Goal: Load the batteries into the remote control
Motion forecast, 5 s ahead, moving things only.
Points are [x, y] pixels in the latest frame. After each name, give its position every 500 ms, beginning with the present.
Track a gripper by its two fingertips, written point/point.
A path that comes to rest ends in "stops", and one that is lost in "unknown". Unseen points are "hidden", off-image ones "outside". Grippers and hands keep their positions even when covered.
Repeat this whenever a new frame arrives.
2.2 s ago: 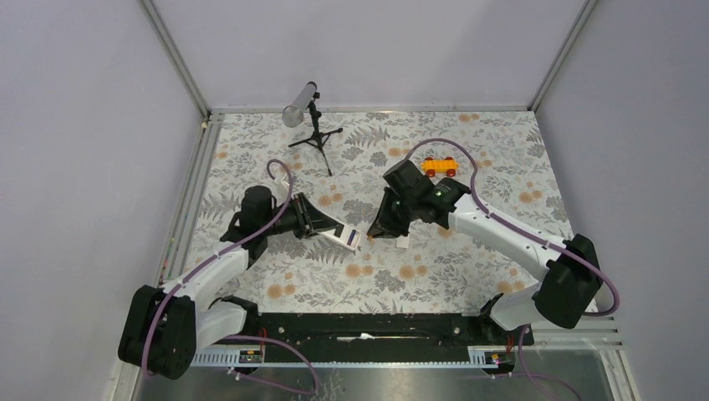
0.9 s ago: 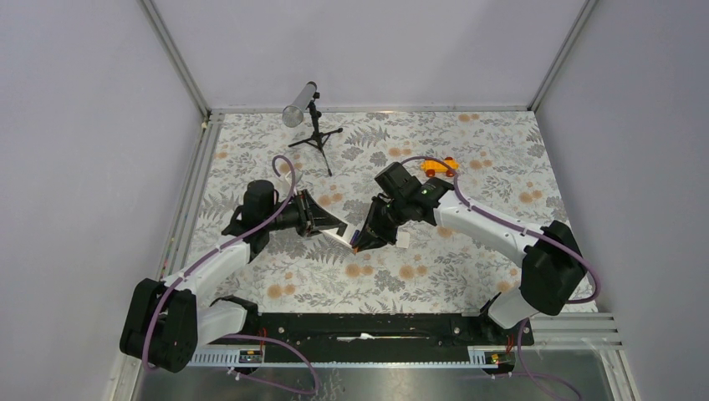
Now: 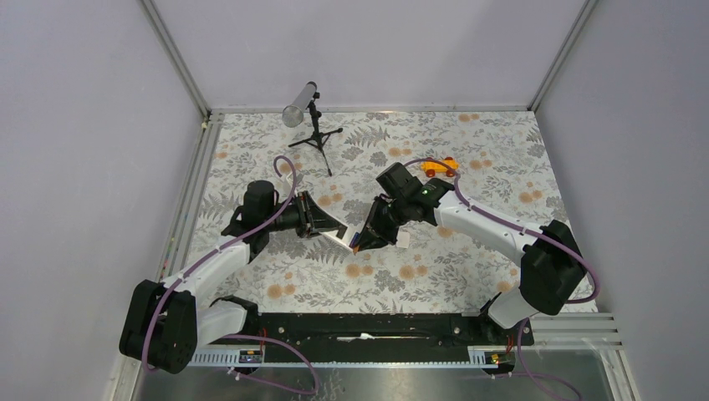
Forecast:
robot's right gripper: [354, 245]/[358, 248] [352, 244]/[358, 248] [349, 235]/[366, 246] [357, 221]/[379, 223] [356, 241]/[369, 231] [353, 244]/[363, 236] [351, 246]/[363, 236] [354, 245]/[362, 238] stops

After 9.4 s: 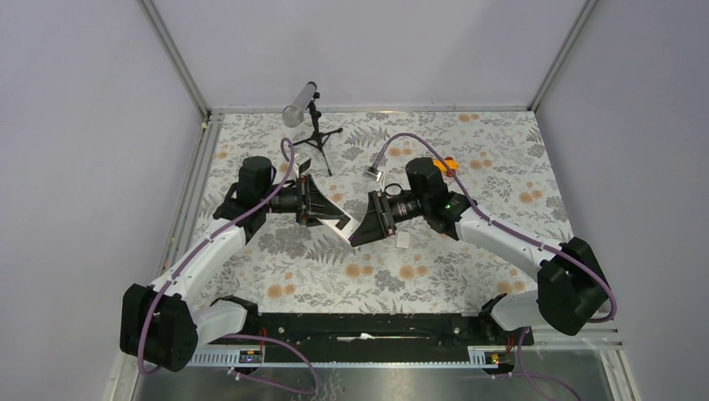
white remote control: [345, 227] [345, 228] [345, 229] [344, 228] [342, 226] [338, 218] [338, 218] [336, 218] [326, 220] [316, 223] [311, 224]
orange battery: hidden hidden [358, 240] [356, 240] [354, 237] [352, 227] [352, 227] [351, 226] [341, 228] [332, 230] [327, 230]
robot's left gripper: [344, 217]/[345, 215] [345, 211]/[345, 209] [343, 217]/[344, 215] [343, 217]/[344, 214] [338, 214]/[339, 212] [334, 207]/[335, 205] [334, 206]/[335, 204] [334, 207]/[335, 205] [323, 212]/[324, 209] [314, 216]/[316, 214] [309, 216]/[311, 213]
robot's right gripper: [351, 244]/[353, 242] [350, 239]/[351, 239] [351, 236]/[353, 237] [353, 240]/[354, 240] [353, 230]/[356, 232] [353, 215]/[357, 219] [351, 216]/[354, 218] [348, 214]/[356, 217] [371, 213]/[388, 215] [392, 240]/[405, 221] [401, 247]/[408, 226]

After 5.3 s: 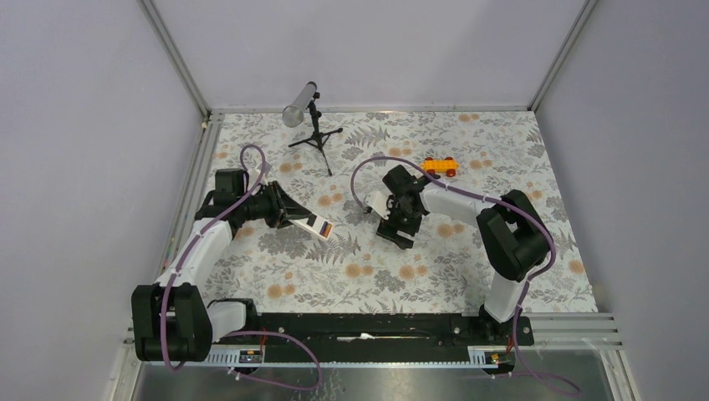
white remote control: [311, 224] [311, 224] [311, 223] [336, 223] [355, 222] [350, 219] [333, 213] [319, 210] [312, 208] stops
orange battery: [327, 230] [327, 229] [327, 228] [352, 227] [368, 227] [364, 225] [346, 217] [332, 213] [326, 211] stops
small white battery cover: [402, 240] hidden hidden hidden hidden [388, 215] [385, 189] [386, 189] [387, 189] [389, 189] hidden
robot's left gripper: [309, 216]/[311, 213] [309, 215]/[311, 213] [308, 214]/[310, 212] [335, 215]/[337, 213] [355, 213]/[357, 212] [353, 212]/[356, 210] [327, 205]/[330, 203] [313, 202]/[316, 200] [307, 201]/[309, 199] stops
robot's right gripper: [402, 248]/[408, 226] [403, 250]/[406, 232] [401, 248]/[405, 234] [389, 244]/[395, 230] [381, 242]/[388, 229] [379, 236]/[392, 220] [379, 181]/[404, 179] [381, 190]/[402, 183] [383, 196]/[398, 181] [384, 197]/[393, 184] [384, 196]/[390, 186]

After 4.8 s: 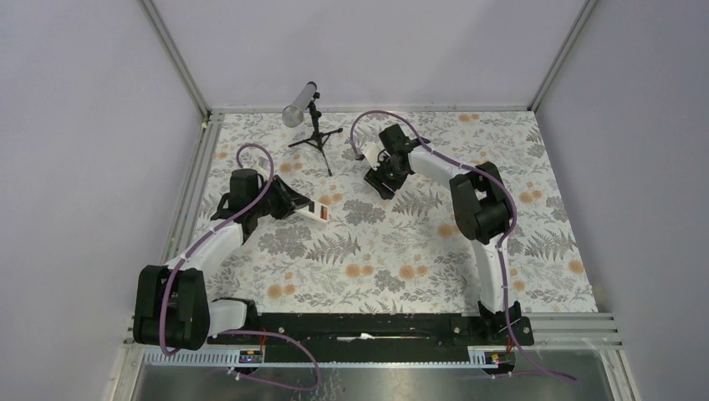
white remote control: [310, 209] [316, 213] [331, 216] [345, 218] stops
orange battery: [325, 213] [329, 217] hidden hidden [356, 228] hidden hidden hidden hidden hidden hidden
robot's left gripper: [306, 203]/[309, 200] [312, 206]/[315, 203] [340, 210]/[343, 208] stops
robot's right gripper: [383, 198]/[391, 185] [386, 205]/[393, 195] [362, 230]/[367, 216] stops

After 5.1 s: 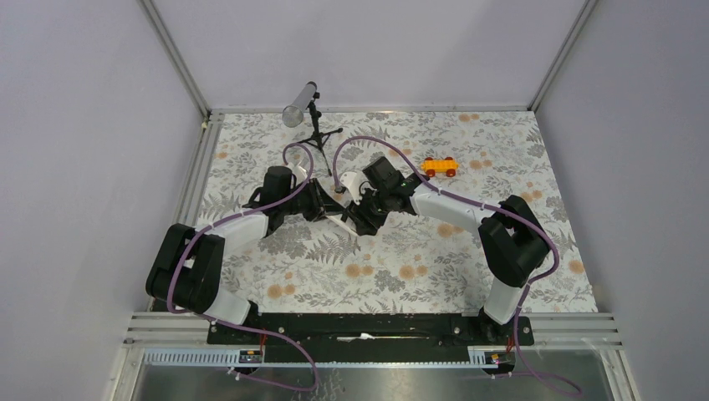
white remote control: [342, 220] [342, 224] [342, 223] [342, 223] [342, 223] [342, 223] [335, 220] [332, 220] [330, 223] [319, 221] [297, 222]
orange battery: hidden hidden hidden hidden hidden hidden [348, 225] [346, 225] [342, 229] [331, 226] [308, 224]
small white battery cover: hidden hidden hidden hidden hidden [380, 231] [389, 231] [390, 231] [388, 234] [373, 248] [366, 254]
robot's left gripper: [343, 211]/[345, 209] [344, 214]/[346, 213] [342, 213]/[345, 211] [342, 213]/[345, 212] [342, 214]/[345, 212] [344, 215]/[346, 213] [333, 211]/[336, 209] [329, 210]/[332, 209] [328, 214]/[330, 212] [320, 215]/[323, 213] [288, 214]/[292, 212]
robot's right gripper: [358, 233]/[364, 220] [359, 237]/[364, 225] [358, 234]/[364, 222] [358, 235]/[363, 222] [358, 235]/[364, 223] [355, 235]/[362, 220] [365, 209]/[382, 197] [404, 213]/[407, 213] [398, 223]/[401, 222] [386, 247]/[389, 246] [365, 249]/[386, 245]

